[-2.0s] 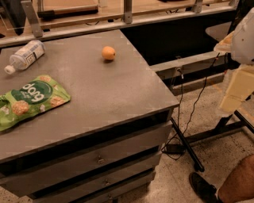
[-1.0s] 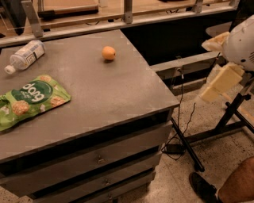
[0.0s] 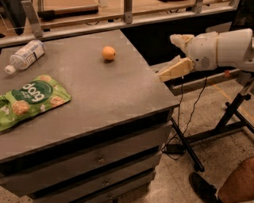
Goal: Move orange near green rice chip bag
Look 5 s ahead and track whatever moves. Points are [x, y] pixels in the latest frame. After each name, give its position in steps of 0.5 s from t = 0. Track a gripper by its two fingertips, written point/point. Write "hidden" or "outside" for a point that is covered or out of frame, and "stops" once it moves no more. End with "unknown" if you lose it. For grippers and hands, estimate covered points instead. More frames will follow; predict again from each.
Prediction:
robot gripper with yellow fingers: [171, 38]/[158, 78] [170, 38]/[157, 79] [164, 41]/[150, 79] [156, 44]/[142, 80] [148, 46]/[134, 79] [139, 45]/[124, 77] [131, 42]/[115, 73] [126, 41]/[110, 69] [120, 43]/[105, 65] [114, 45]/[102, 62] [110, 48]/[103, 59]

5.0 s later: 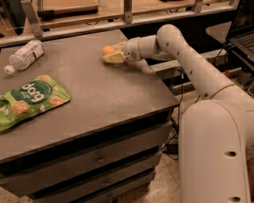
orange: [108, 52] [107, 55] [105, 57] [98, 60] [84, 65] [72, 69] [65, 73] [64, 76] stops
robot gripper with yellow fingers: [110, 48]/[103, 59] [108, 50]/[101, 62] [106, 52]/[100, 65] [99, 54]/[93, 68] [85, 58]/[81, 73] [73, 62]/[69, 78] [65, 65]/[61, 82] [64, 68]/[60, 85] [64, 70]/[60, 86] [64, 68]/[60, 87] [66, 64]/[63, 93]

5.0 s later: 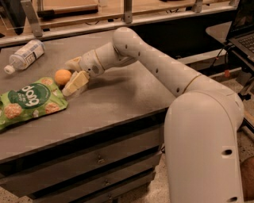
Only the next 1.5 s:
robot gripper with yellow fingers: [66, 64]/[63, 93] [72, 59]/[71, 91] [83, 52]/[81, 84] [99, 44]/[91, 79]

